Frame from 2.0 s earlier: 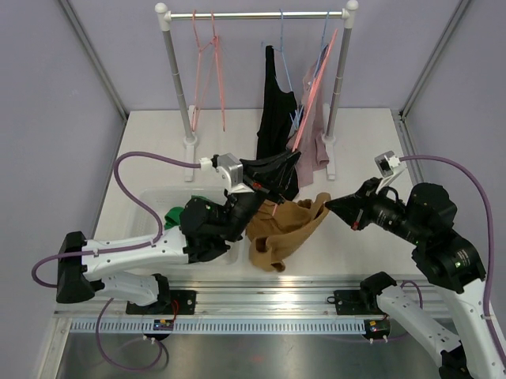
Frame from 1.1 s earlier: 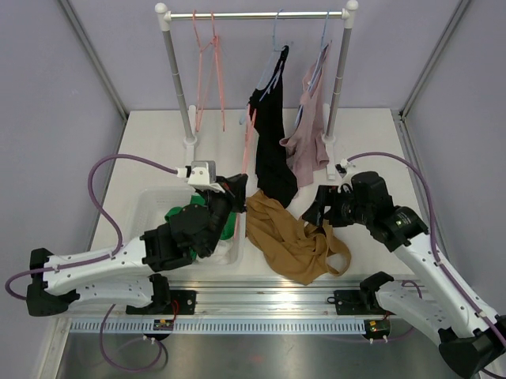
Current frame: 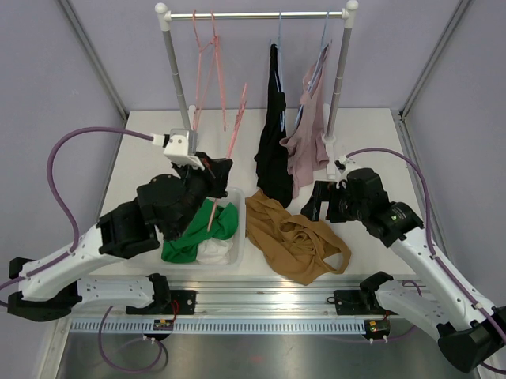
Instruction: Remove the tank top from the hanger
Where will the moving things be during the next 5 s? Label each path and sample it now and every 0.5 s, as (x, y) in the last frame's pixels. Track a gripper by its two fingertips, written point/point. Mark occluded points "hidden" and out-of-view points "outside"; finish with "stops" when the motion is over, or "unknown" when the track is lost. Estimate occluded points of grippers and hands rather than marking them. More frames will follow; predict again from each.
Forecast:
brown tank top: (294, 239) (294, 239) (294, 239) (294, 239) (294, 239) (292, 239) (287, 218) (245, 217) (201, 226) (198, 231) (198, 231)
pink hanger: (230, 153) (224, 97) (227, 73) (235, 73) stops
robot's left gripper: (229, 160)/(229, 160) (227, 99)/(227, 99) (227, 69)/(227, 69) (222, 79)/(238, 71) (159, 83)/(188, 72) (144, 158)/(176, 152) (119, 196)/(151, 187) (92, 211)/(122, 194) (76, 225)/(101, 204) (76, 225)/(101, 204) (95, 211)/(124, 193)
robot's right gripper: (303, 211)/(327, 211) (304, 207)/(328, 206) (302, 202)/(325, 200) (290, 212)/(314, 210) (279, 232)/(305, 226) (290, 238)/(291, 238) (290, 202)/(290, 202) (251, 175)/(251, 175) (193, 209)/(194, 209) (185, 231)/(197, 223) (191, 193)/(218, 175)

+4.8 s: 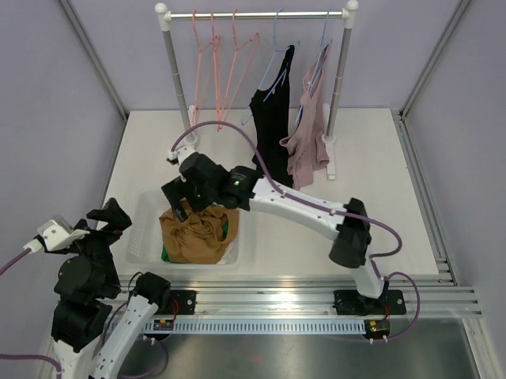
black tank top: (272, 136) (272, 136) (272, 136) (273, 137) (274, 137) (274, 137) (274, 137) (274, 136) (278, 135) (286, 165) (305, 213)
blue hanger: (270, 71) (270, 71) (270, 71) (273, 72) (275, 72) (278, 73) (281, 73) (282, 71) (288, 75) (295, 126) (331, 194)
robot's left gripper: (84, 218)/(112, 198) (116, 198)/(147, 187) (123, 195)/(155, 187) (127, 194)/(158, 187) (130, 193)/(162, 187) (132, 193)/(163, 187) (132, 193)/(164, 187) (133, 192)/(165, 187) (133, 192)/(165, 187) (138, 185)/(168, 179) (210, 171)/(234, 174)
robot's right gripper: (176, 213)/(200, 195) (244, 132)/(279, 125) (262, 92)/(293, 92) (254, 83)/(280, 82) (261, 87)/(275, 85) (262, 82)/(280, 79) (280, 72)/(284, 72) (282, 71)/(282, 71) (289, 64)/(289, 64) (300, 124)/(300, 124) (339, 201)/(339, 201)

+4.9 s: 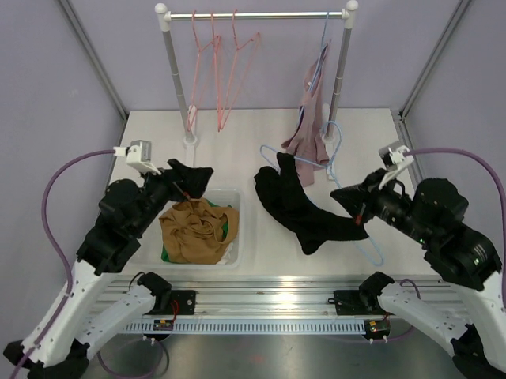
black tank top: (303, 209) (313, 227) (316, 227) (316, 227) (315, 226) (312, 227) (308, 233) (303, 229) (300, 231) stops
blue hanger: (328, 189) (341, 215) (344, 214) (343, 213) (343, 214) (348, 226) (327, 181) (317, 142) (313, 123) (303, 117) (291, 107)
robot's left gripper: (188, 170)/(212, 168) (280, 175)/(308, 187) (298, 182)/(316, 190) (305, 186)/(311, 189) (297, 182)/(297, 182) (261, 171)/(261, 171) (279, 197)/(279, 197) (267, 215)/(282, 222) (250, 209)/(274, 221) (179, 192)/(213, 197) (161, 194)/(195, 200)
robot's right gripper: (333, 191)/(333, 191) (348, 219)/(348, 219) (352, 218)/(352, 218) (350, 216)/(350, 216) (351, 217)/(351, 217) (355, 231)/(355, 231) (343, 206)/(343, 206) (327, 161)/(327, 161) (316, 153)/(316, 153) (317, 113)/(317, 113) (294, 109)/(294, 109)

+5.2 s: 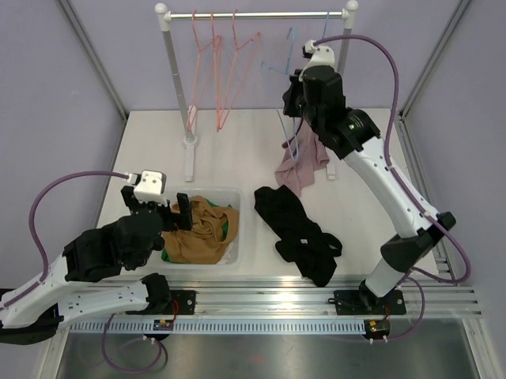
black tank top: (299, 235) (299, 235) (299, 235) (299, 235) (299, 235) (299, 235) (299, 235) (299, 235) (300, 235) (283, 220) (233, 197)
blue hanger: (285, 95) (272, 76) (272, 67) (264, 67) (255, 69) stops
robot's left gripper: (157, 196)/(191, 200) (151, 197)/(185, 200) (152, 197)/(186, 201) (153, 198)/(187, 202) (154, 199)/(187, 203) (160, 197)/(193, 201) (224, 194)/(254, 204) (280, 215)/(305, 229) (298, 238)/(303, 240) (287, 204)/(287, 204) (216, 178)/(216, 179)
robot's right gripper: (287, 96)/(287, 96) (274, 78)/(274, 78) (273, 65)/(273, 65) (267, 66)/(267, 66) (253, 74)/(254, 74) (247, 75)/(274, 71) (304, 118)/(339, 109) (351, 184)/(382, 177) (340, 199)/(368, 193) (350, 199)/(378, 193) (352, 197)/(381, 191)

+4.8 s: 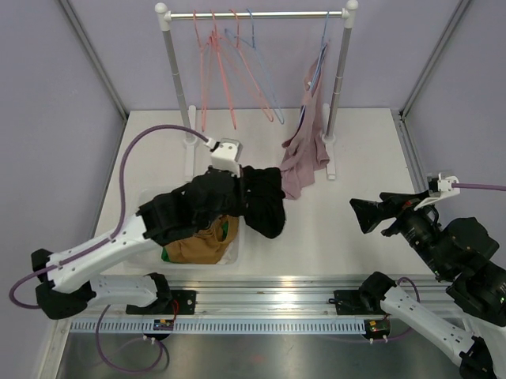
black tank top: (259, 199) (194, 193) (189, 204) (185, 214) (182, 218) stops
mauve tank top: (306, 136) (306, 136) (306, 136) (306, 136) (306, 136) (306, 136) (305, 136) (305, 135) (309, 122) (317, 155) (317, 200)
blue hanger: (314, 73) (314, 73) (314, 73) (314, 73) (314, 73) (314, 73) (314, 73) (315, 74) (326, 70) (332, 116) (327, 177)
robot's left gripper: (248, 182)/(248, 182) (181, 184)/(181, 184) (158, 206)/(159, 206) (158, 232)/(165, 225) (134, 208)/(158, 188) (146, 209)/(175, 204) (135, 212)/(165, 206) (134, 211)/(164, 205) (135, 212)/(164, 205) (150, 197)/(177, 194) (222, 166)/(246, 173)
robot's right gripper: (352, 198)/(380, 192) (348, 195)/(376, 189) (342, 195)/(370, 188) (319, 193)/(346, 186) (306, 148)/(339, 147) (310, 84)/(339, 88) (313, 76)/(323, 77) (315, 75)/(315, 75) (331, 59)/(331, 59) (338, 119)/(338, 119) (333, 190)/(333, 190)

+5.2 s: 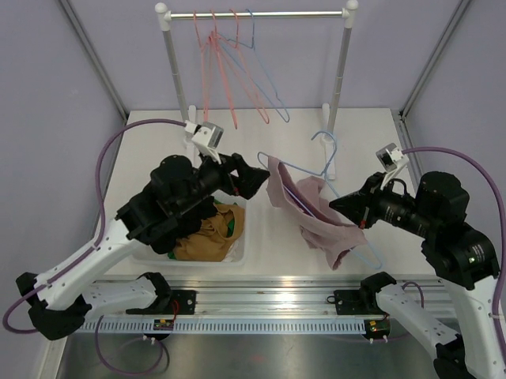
mauve tank top: (315, 213) (316, 222) (317, 228) (318, 235) (310, 240) (300, 245) stops
blue hanger: (323, 196) (329, 203) (334, 191) (339, 180) (371, 146) (342, 140) (322, 91) (321, 63) (318, 69) stops
robot's left gripper: (243, 161)/(268, 172) (275, 172)/(275, 172) (246, 165)/(246, 165) (269, 191)/(269, 191) (282, 220)/(285, 221) (244, 204)/(269, 218) (191, 206)/(218, 219) (182, 213)/(210, 224) (179, 211)/(206, 221) (241, 201)/(268, 216) (291, 219)/(312, 236)
robot's right gripper: (332, 202)/(332, 202) (335, 209)/(335, 209) (341, 223)/(341, 223) (346, 216)/(346, 216) (371, 166)/(371, 166) (345, 144)/(345, 144) (325, 93)/(325, 93) (322, 61)/(322, 61) (310, 73)/(333, 74) (339, 95)/(374, 96) (347, 172)/(376, 168)

